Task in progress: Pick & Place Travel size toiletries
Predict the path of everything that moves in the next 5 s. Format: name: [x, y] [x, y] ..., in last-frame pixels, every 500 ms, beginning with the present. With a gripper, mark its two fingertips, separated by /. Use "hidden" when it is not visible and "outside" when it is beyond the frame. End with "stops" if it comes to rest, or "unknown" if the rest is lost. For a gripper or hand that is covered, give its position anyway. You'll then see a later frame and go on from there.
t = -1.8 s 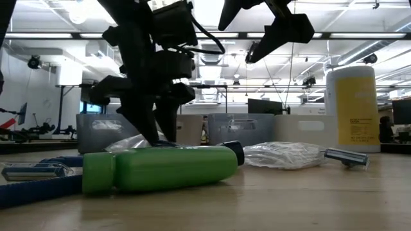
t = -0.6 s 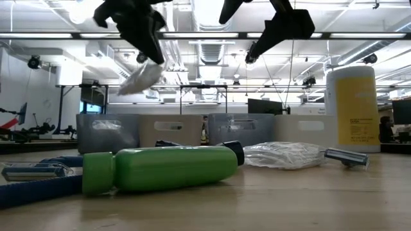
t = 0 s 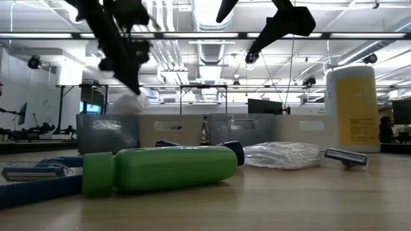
blue disposable razor: [347, 158] [347, 158] [347, 158] [347, 158] [347, 158] [347, 158] [347, 158] [349, 159] [355, 159] [362, 160] [351, 83]
robot's left gripper: [139, 91]/[139, 91] [124, 108]/[127, 109] [134, 62]/[130, 51] [91, 68]/[41, 66] [97, 88]/[50, 90] [59, 97]/[26, 93] [76, 93]/[52, 91] [91, 87]/[75, 82] [108, 66]/[105, 53] [111, 63]/[109, 50] [115, 67]/[113, 56]
robot's right gripper: [221, 24]/[251, 52] [233, 27]/[259, 59] [281, 50]/[291, 82] outside/[347, 50] outside/[388, 54] [394, 75]/[335, 88] [388, 138]/[329, 135] [401, 174]/[344, 164] [387, 183]/[358, 177] [373, 176]/[372, 176] [347, 90]/[348, 91]

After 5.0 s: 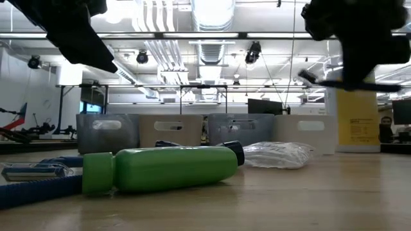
blue disposable razor: [351, 83] [257, 74] [244, 123] hidden hidden hidden hidden hidden hidden hidden hidden
blue disposable razor: [45, 169] [45, 169] [45, 169] [45, 169] [45, 169] [45, 169] [45, 169] [49, 168] [71, 167] [128, 46] hidden
robot's left gripper: [115, 67]/[113, 56] [118, 65]/[114, 55] [114, 42]/[112, 29] [113, 38]/[110, 24] [86, 57]/[60, 38] [81, 102]/[31, 102] [113, 141]/[61, 151] [112, 163]/[75, 169] [92, 166]/[88, 167] [105, 69]/[101, 68] outside
robot's right gripper: [347, 90]/[348, 91] [242, 84]/[243, 84] [233, 127]/[235, 128] [214, 101]/[227, 110] [245, 84]/[260, 93] [277, 68]/[295, 84] [339, 40]/[359, 66] outside [399, 27]/outside [333, 28]/[349, 50] outside

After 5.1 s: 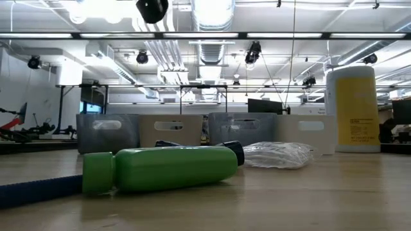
blue disposable razor: hidden hidden hidden hidden hidden hidden hidden [244, 75] [240, 114] hidden hidden
robot's left gripper: outside outside outside outside outside outside [203, 22]/outside [156, 31]/[160, 13] [143, 43]/[143, 30] [140, 53]/[138, 42] [128, 56]/[129, 35]
robot's right gripper: outside outside outside outside outside outside [243, 14]/[243, 15] [236, 74]/[238, 75] [238, 121]/[241, 122] [224, 109]/[239, 114] [223, 73]/[243, 85]

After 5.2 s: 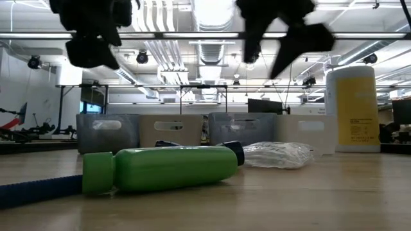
clear bag of floss picks: [279, 155] [279, 155] [276, 155] [274, 154] [272, 154] [263, 116] [254, 78] [245, 40] [234, 27] [222, 13] [212, 2]
robot's left gripper: [118, 66]/[121, 45] [110, 74]/[118, 52] [111, 73]/[117, 51] [112, 73]/[116, 52] [121, 58]/[125, 34] [125, 50]/[129, 25] [126, 51]/[130, 25] [127, 49]/[131, 24] outside [181, 20]/outside [198, 17]/outside
robot's right gripper: [247, 64]/[270, 79] [306, 68]/[343, 86] [280, 133]/[321, 160] [263, 151]/[300, 174] [269, 159]/[293, 172] [287, 162]/[287, 162] [272, 111]/[272, 111] [262, 42]/[262, 42] [246, 21]/[246, 21] [232, 6]/[232, 6] [228, 2]/[228, 2]

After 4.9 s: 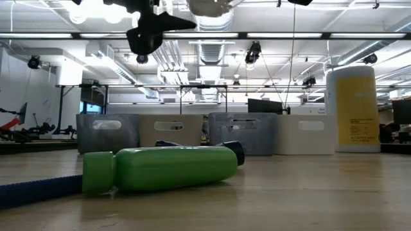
clear bag of floss picks: [213, 3] [209, 1] [203, 2] [196, 11] [154, 34] [120, 64] [119, 96] [121, 109] [123, 117] [125, 123] [125, 123]
robot's left gripper: [193, 24]/outside [202, 9]/outside [204, 3]/outside [196, 17]/[196, 16] [152, 36]/[152, 36] [104, 69]/[105, 69] [117, 98]/[117, 98] [120, 111]/[127, 108] [118, 81]/[129, 73] [119, 39]/[128, 24] outside
robot's right gripper: [227, 2]/[227, 2] outside outside outside outside outside/[278, 1] outside/[279, 2] outside/[279, 2] outside/[279, 2] outside outside

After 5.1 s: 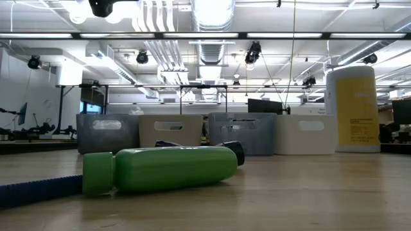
robot's left gripper: outside [121, 12]/outside [124, 10]/outside [113, 27]/outside [115, 33]/outside [117, 28]/outside [109, 24]/outside [111, 26]/outside [119, 32]/outside stops
robot's right gripper: outside outside/[278, 2] outside/[279, 0] outside outside outside outside outside outside outside outside

